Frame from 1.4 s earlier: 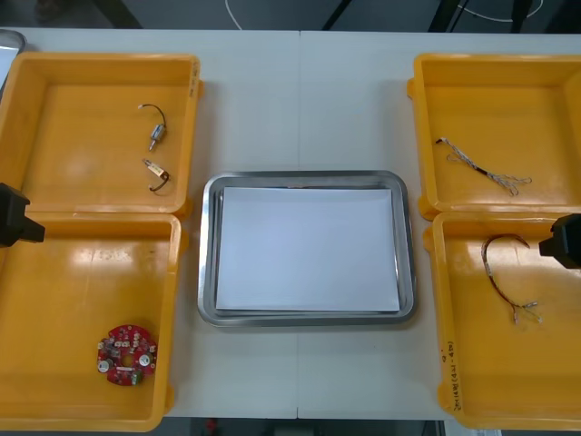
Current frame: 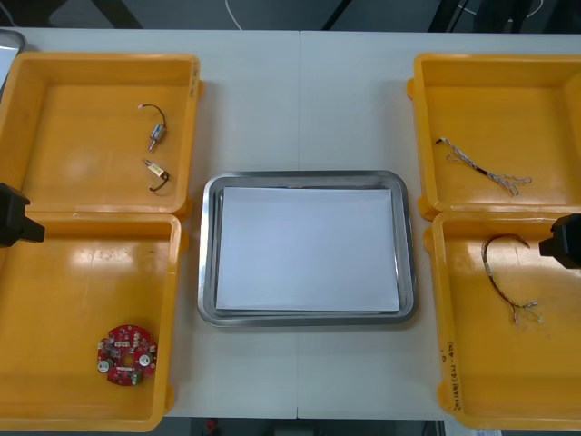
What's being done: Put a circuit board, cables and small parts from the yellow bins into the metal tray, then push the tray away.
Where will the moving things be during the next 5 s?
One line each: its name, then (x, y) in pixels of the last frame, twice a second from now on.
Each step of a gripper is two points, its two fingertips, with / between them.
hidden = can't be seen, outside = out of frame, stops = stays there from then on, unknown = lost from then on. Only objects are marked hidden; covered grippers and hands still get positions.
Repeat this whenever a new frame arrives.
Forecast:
robot's left gripper: (40, 238)/(3, 243) (40, 238)/(3, 243) (40, 238)/(3, 243) (40, 238)/(3, 243) (40, 238)/(3, 243) (40, 238)/(3, 243) (40, 238)/(3, 243) (40, 245)/(3, 250) (48, 264)/(12, 268) (69, 291)/(36, 295) (86, 311)/(54, 313)
robot's right gripper: (541, 251)/(575, 252) (541, 251)/(575, 252) (541, 251)/(575, 252) (541, 251)/(575, 252) (541, 251)/(575, 252) (541, 251)/(575, 252) (541, 251)/(575, 252) (542, 257)/(576, 258) (537, 279)/(571, 280) (508, 279)/(539, 279) (491, 273)/(521, 272)

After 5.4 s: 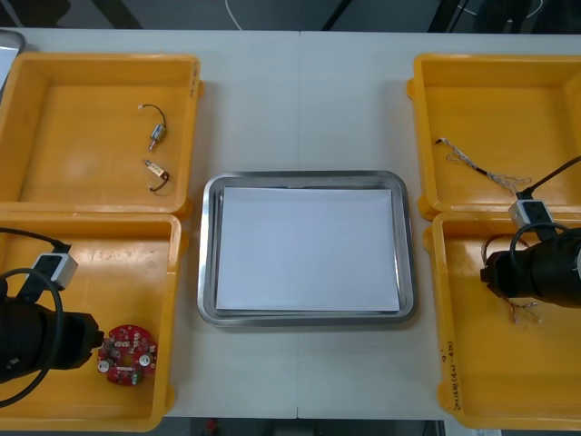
red, black and yellow cable: (502, 281) (502, 281) (502, 281) (501, 282) (509, 280) (531, 271) (546, 256) (558, 225) (563, 213) stops
robot's left gripper: (99, 338)/(67, 336) (111, 346)/(81, 343) (118, 357)/(89, 354) (117, 359)/(90, 356) (106, 358)/(105, 358) (78, 355)/(78, 355) (41, 332)/(41, 332) (35, 321)/(24, 321) (52, 323)/(15, 322) (79, 329)/(45, 331) (102, 346)/(70, 350)
robot's right gripper: (483, 277)/(511, 276) (476, 282)/(504, 281) (474, 281)/(502, 280) (488, 281)/(488, 281) (509, 285)/(510, 285) (531, 275)/(531, 275) (546, 264)/(546, 264) (556, 229)/(557, 229) (569, 228)/(570, 228) stops

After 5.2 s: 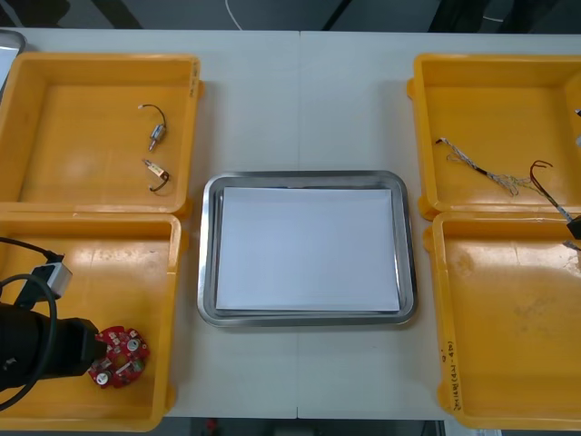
round red circuit board: (117, 357) (117, 357) (117, 357) (117, 357) (117, 357) (116, 358) (107, 354) (87, 326) (93, 282) (128, 236) (185, 236)
robot's left gripper: (103, 351)/(71, 354) (109, 361)/(78, 364) (115, 376)/(84, 379) (117, 377)/(85, 379) (118, 380)/(90, 382) (107, 380)/(99, 381) (103, 380)/(95, 381) (71, 360)/(62, 361) (65, 302)/(55, 302) (110, 256)/(100, 257) (179, 257)/(169, 258)

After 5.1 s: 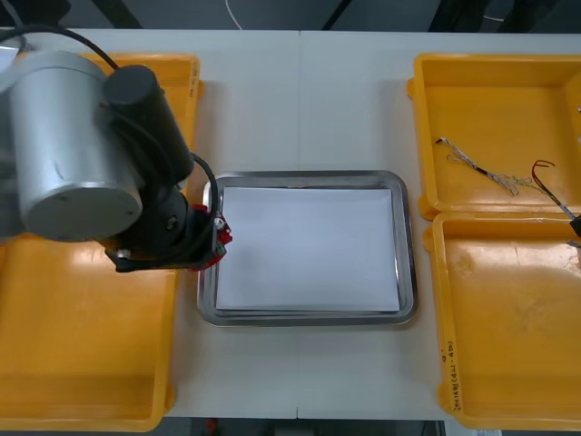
round red circuit board: (197, 238) (244, 259) (246, 265) (248, 271) stops
red, black and yellow cable: (566, 213) (566, 213) (566, 214) (565, 214) (544, 215) (488, 219) (438, 229) (407, 240) (375, 252) (354, 262) (348, 268)
robot's left gripper: (190, 263)/(181, 264) (238, 280)/(229, 281) (246, 293)/(238, 293) (258, 293)/(227, 296) (245, 275)/(212, 279) (216, 202)/(181, 214) (165, 142)/(133, 162) (126, 122)/(96, 141) (116, 134)/(88, 152) (143, 131)/(118, 149) (152, 140)/(129, 158)
robot's right gripper: (573, 227)/(573, 227) (573, 227)/(573, 227) (573, 227)/(573, 226) (573, 227)/(573, 226) (556, 228)/(557, 228) (491, 221)/(491, 220) (439, 232)/(439, 232) (396, 244)/(396, 244) (370, 253)/(370, 253) (354, 263)/(354, 263) (353, 273)/(353, 273)

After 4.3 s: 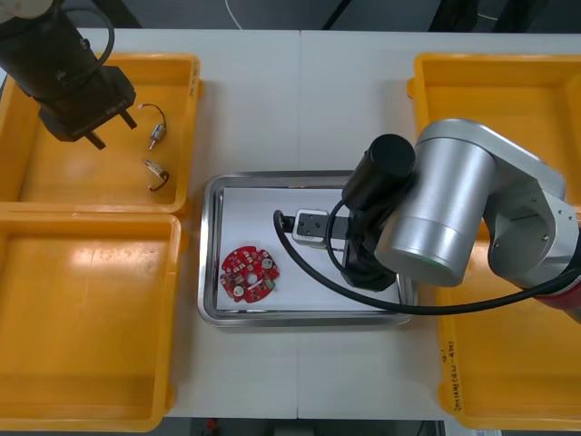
red, black and yellow cable: (356, 259) (351, 266) (345, 272) (343, 277) stops
small metal part with tan label and black lead: (157, 173) (157, 173) (157, 173) (157, 173) (157, 173) (157, 173) (157, 173) (156, 173) (144, 159) (135, 142) (128, 124)
robot's left gripper: (133, 129)/(107, 147) (149, 136)/(125, 155) (155, 152)/(133, 170) (165, 162)/(143, 179) (171, 168)/(149, 184) (172, 167)/(151, 184) (173, 166)/(152, 182) (165, 172)/(159, 177) (159, 166)/(152, 170) (127, 139)/(118, 143) (142, 125)/(132, 129)
robot's right gripper: (355, 253)/(355, 253) (353, 267)/(353, 267) (352, 283)/(352, 283) (348, 293)/(348, 293) (342, 296)/(349, 267) (365, 278)/(375, 249) (365, 234)/(378, 203) (409, 176)/(428, 147) (484, 131)/(511, 110) (548, 128)/outside (559, 147)/outside

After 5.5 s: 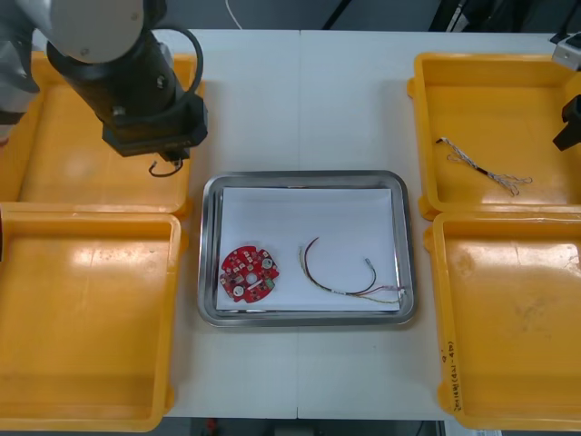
small metal part with tan label and black lead: (172, 155) (197, 177) (222, 198) (234, 210) (237, 214) stops
white twisted wire bundle: (483, 169) (483, 169) (483, 169) (483, 169) (483, 169) (483, 169) (483, 169) (483, 169) (483, 169) (486, 167) (507, 162)
robot's left gripper: (185, 158)/(176, 159) (217, 189)/(208, 189) (242, 202)/(233, 202) (249, 213)/(241, 214) (258, 217)/(233, 219) (258, 217)/(230, 220) (243, 193)/(213, 199) (180, 163)/(147, 168) (130, 133)/(96, 139) (129, 124)/(98, 124) (127, 118)/(99, 115)
robot's right gripper: (557, 148)/outside (519, 153)/(541, 136) (491, 155)/(512, 139) (486, 164)/(506, 147) (484, 176)/(504, 160) (478, 181)/(498, 166) (476, 184)/(496, 169) (476, 185)/(495, 170) (484, 179)/(484, 179) (487, 178)/(488, 178) (506, 167)/(506, 167)

